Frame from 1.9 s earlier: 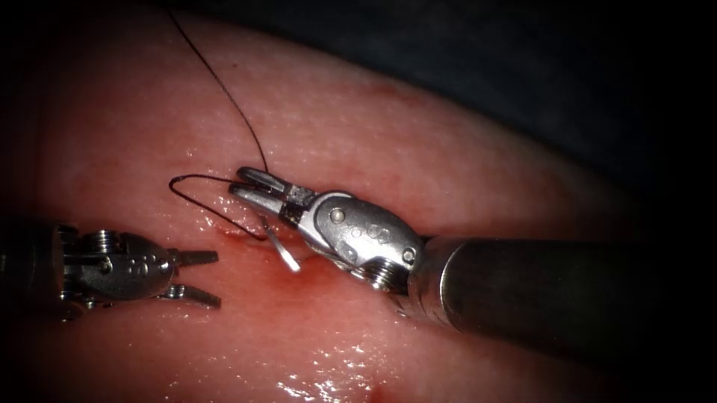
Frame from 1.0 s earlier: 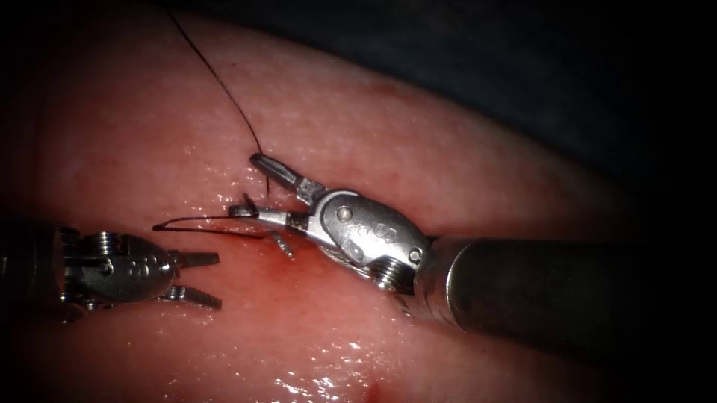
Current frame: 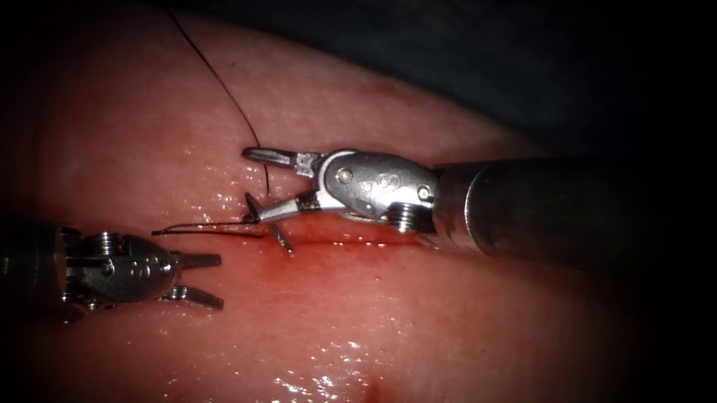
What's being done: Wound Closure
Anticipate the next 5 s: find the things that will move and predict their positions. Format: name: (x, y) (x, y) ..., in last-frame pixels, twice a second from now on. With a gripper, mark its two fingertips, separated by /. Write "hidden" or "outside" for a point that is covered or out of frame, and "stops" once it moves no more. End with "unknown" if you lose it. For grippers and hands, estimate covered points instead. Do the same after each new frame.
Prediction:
curved suture needle: (268, 223) (271, 221) (275, 217) (281, 208) (287, 199) (285, 208) (285, 221) (276, 215) (263, 220) (251, 230) (250, 228)
black suture thread: (218, 157) (219, 156) (220, 155) (222, 154) (224, 153) (224, 156) (219, 159) (212, 157) (207, 159) stops
left gripper: (221, 260)/(223, 305) (221, 260)/(223, 305) (225, 259)/(227, 298) (236, 255)/(236, 280) (248, 251)/(245, 263) (255, 243)/(252, 255) (256, 228)/(251, 240) (250, 213)/(238, 246) (242, 210)/(230, 247) (234, 209)/(224, 245) (222, 223)/(217, 259)
right gripper: (243, 152)/(243, 218) (231, 167)/(237, 216) (229, 172)/(237, 207) (243, 163)/(247, 192) (258, 153)/(258, 176) (258, 160)/(257, 182) (260, 174)/(258, 195) (257, 166)/(253, 187) (249, 175)/(245, 194) (240, 190)/(236, 208) (239, 191)/(235, 210)

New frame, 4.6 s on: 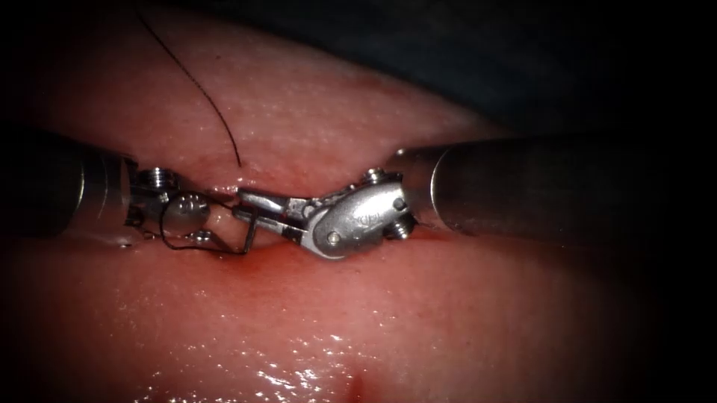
curved suture needle: (249, 232) (251, 228) (253, 224) (251, 222) (249, 213) (246, 204) (242, 195) (243, 197) (244, 199) (240, 217) (241, 228)
black suture thread: (201, 162) (205, 161) (210, 160) (211, 158) (210, 153) (202, 145) (192, 135) (192, 135) (196, 132) (196, 139) (198, 142)
left gripper: (232, 209)/(223, 245) (219, 226)/(216, 262) (206, 243)/(209, 280) (229, 279)/(231, 297) (241, 287)/(241, 300) (235, 293)/(234, 307) (226, 302)/(225, 316) (217, 306)/(216, 320) (220, 309)/(218, 321) (217, 315)/(217, 327) (216, 320)/(215, 332)
right gripper: (239, 193)/(234, 210) (239, 191)/(235, 209) (240, 189)/(235, 208) (239, 189)/(233, 208) (239, 179)/(232, 198) (236, 166)/(229, 183) (233, 153)/(225, 168) (228, 160)/(221, 174) (227, 167)/(222, 178) (222, 186)/(217, 198) (221, 201)/(217, 212)

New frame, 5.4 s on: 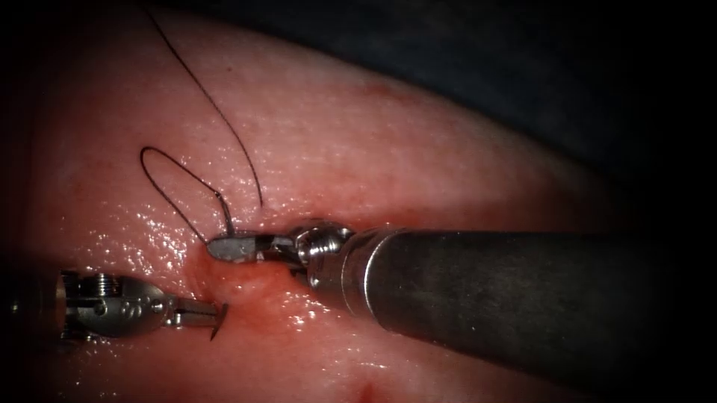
curved suture needle: (227, 266) (222, 280) (225, 269) (232, 258) (234, 243) (233, 247) (231, 257) (231, 263) (238, 259) (244, 254) (250, 254)
left gripper: (217, 310)/(216, 324) (216, 319)/(214, 330) (216, 305)/(215, 319) (218, 300)/(218, 314) (218, 300)/(218, 313) (218, 300)/(217, 314) (217, 301)/(216, 315) (217, 297)/(215, 317) (219, 277)/(215, 322) (222, 256)/(215, 328) (240, 249)/(236, 328)
right gripper: (210, 244)/(207, 251) (205, 259)/(203, 265) (203, 244)/(201, 250) (209, 208)/(198, 238) (219, 184)/(206, 219) (220, 197)/(210, 224) (218, 219)/(212, 234) (223, 232)/(218, 241) (250, 212)/(241, 229) (277, 193)/(263, 217) (307, 197)/(296, 224)

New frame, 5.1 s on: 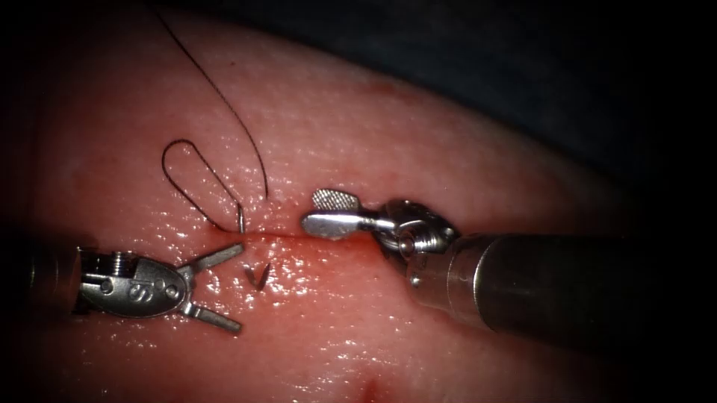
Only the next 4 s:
curved suture needle: (251, 254) (254, 253) (255, 256) (245, 250) (234, 244) (223, 238) (194, 231) hidden hidden
black suture thread: (212, 144) (212, 144) (221, 149) (223, 148) (225, 147) (227, 147) (231, 143) (235, 133) (239, 122)
left gripper: (243, 247)/(240, 328) (260, 254)/(261, 308) (276, 265)/(278, 285) (267, 269)/(267, 288) (258, 273)/(255, 291) (249, 276)/(244, 294) (226, 248)/(225, 275) (205, 154)/(207, 182) (184, 44)/(190, 71)

